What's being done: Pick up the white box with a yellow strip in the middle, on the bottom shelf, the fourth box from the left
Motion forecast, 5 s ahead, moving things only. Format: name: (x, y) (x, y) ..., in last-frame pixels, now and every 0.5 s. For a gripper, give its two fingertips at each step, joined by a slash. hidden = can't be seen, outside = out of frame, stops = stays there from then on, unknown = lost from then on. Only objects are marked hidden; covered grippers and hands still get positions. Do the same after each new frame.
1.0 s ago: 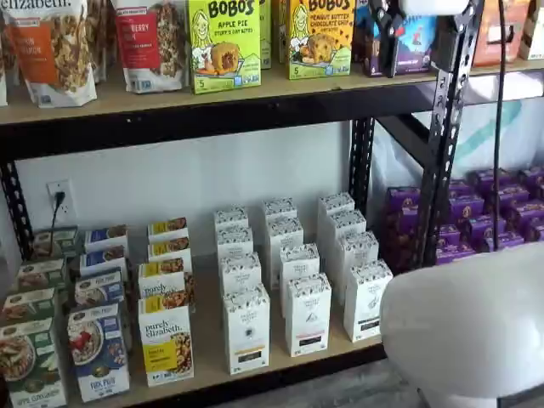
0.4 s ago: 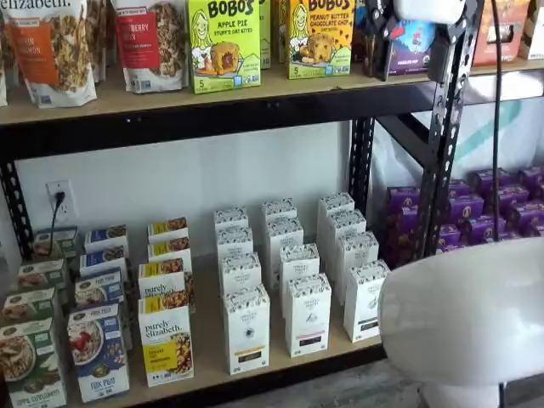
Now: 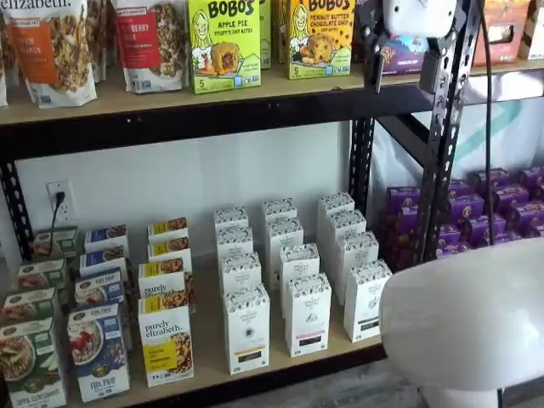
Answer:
gripper: (374, 85)/(425, 86) (356, 116)/(405, 114) (341, 159)/(388, 153) (320, 191)/(366, 184) (298, 218)/(342, 212) (286, 235)/(328, 228) (274, 249)/(314, 241) (266, 265)/(305, 257) (258, 277)/(295, 270) (255, 281)/(291, 274) (251, 287)/(285, 281)

